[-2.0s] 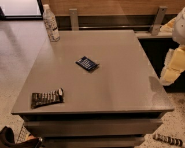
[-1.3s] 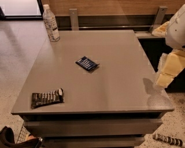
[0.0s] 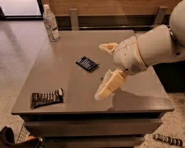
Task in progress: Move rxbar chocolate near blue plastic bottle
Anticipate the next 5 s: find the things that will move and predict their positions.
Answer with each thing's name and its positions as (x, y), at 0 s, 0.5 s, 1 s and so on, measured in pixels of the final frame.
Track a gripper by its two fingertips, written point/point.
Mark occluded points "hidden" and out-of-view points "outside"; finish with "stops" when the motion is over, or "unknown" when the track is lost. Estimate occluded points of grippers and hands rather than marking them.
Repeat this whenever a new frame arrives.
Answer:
black chocolate rxbar: (47, 99) (47, 99) (47, 99) (47, 99) (47, 99) (47, 99) (47, 99) (46, 99) (45, 100) (44, 102) (43, 102)
robot gripper: (100, 47)/(97, 98) (95, 49)/(93, 100) (80, 54)/(79, 105) (67, 60)/(67, 109) (60, 67)/(59, 112) (53, 73)/(53, 116) (48, 77)/(48, 119) (45, 81)/(45, 116) (43, 87)/(43, 114) (41, 93)/(42, 113) (40, 95)/(42, 112)

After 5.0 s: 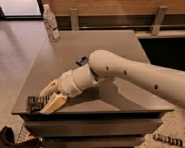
black chocolate rxbar: (43, 102) (43, 102) (43, 102) (43, 102) (43, 102) (43, 102) (42, 103) (42, 103) (42, 103) (44, 100) (46, 97)
robot gripper: (40, 95)/(42, 112) (40, 95)/(42, 112) (40, 95)/(42, 112) (40, 95)/(42, 112) (40, 95)/(42, 112) (43, 89)/(42, 114) (50, 75)/(45, 119) (52, 73)/(41, 117) (49, 75)/(38, 113) (43, 83)/(37, 104) (39, 90)/(37, 97)

